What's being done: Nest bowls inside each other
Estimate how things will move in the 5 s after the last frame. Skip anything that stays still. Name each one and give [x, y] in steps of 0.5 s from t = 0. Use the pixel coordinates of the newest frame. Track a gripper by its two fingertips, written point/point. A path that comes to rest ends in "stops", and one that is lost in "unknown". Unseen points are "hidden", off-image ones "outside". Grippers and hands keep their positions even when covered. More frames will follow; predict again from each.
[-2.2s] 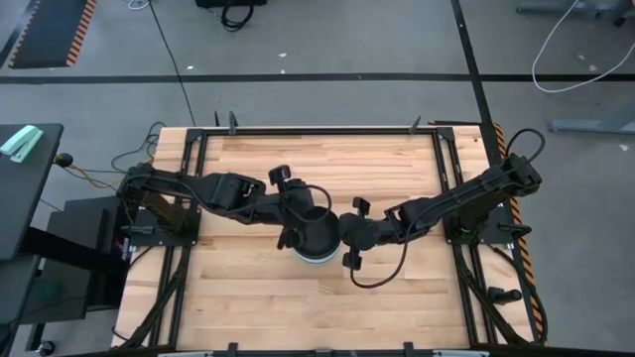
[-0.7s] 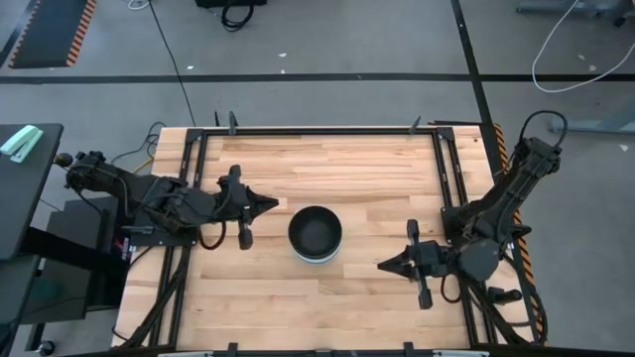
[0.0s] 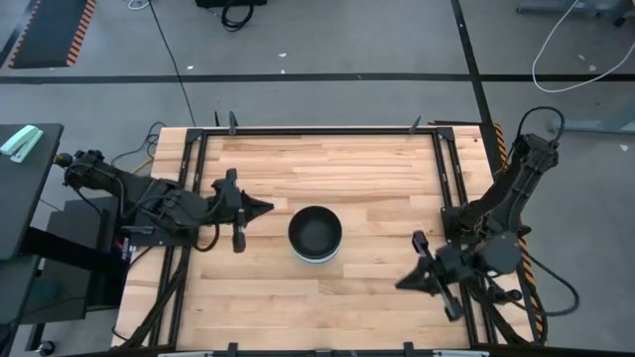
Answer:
robot's left gripper: [274, 205]/[274, 207] [261, 208]/[261, 210] [256, 213]/[256, 215] [237, 195]/[237, 198] [221, 215]/[220, 217] [215, 209]/[214, 211] [212, 212]/[211, 214] [219, 215]/[218, 218] [222, 218]/[222, 220] [226, 221]/[225, 222] [229, 222]/[228, 225]
robot's right gripper: [395, 286]/[394, 284] [425, 302]/[424, 301] [444, 311]/[442, 310] [461, 283]/[460, 282] [484, 272]/[482, 271] [492, 264]/[491, 263] [496, 258]/[494, 257] [491, 256]/[490, 255] [489, 257]/[488, 257] stops

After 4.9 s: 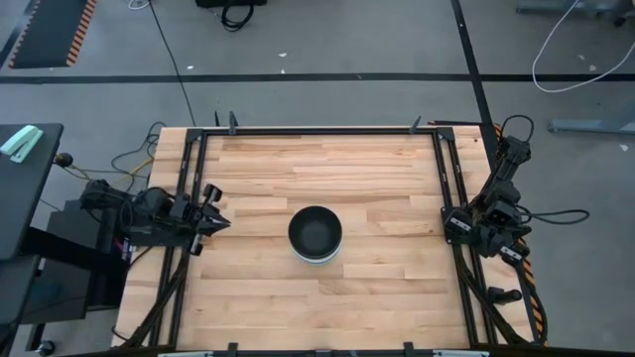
robot's left gripper: [230, 223]/[229, 225] [237, 219]/[237, 221] [244, 204]/[244, 206] [247, 195]/[247, 197] stops
robot's right gripper: [485, 258]/[483, 257] [471, 259]/[469, 258] [428, 245]/[427, 244] [402, 229]/[402, 227] [398, 221]/[398, 220] [396, 224]/[395, 223] [394, 229]/[393, 228] [393, 229]/[393, 228] [396, 221]/[396, 220] [399, 217]/[399, 216] [394, 212]/[394, 210]

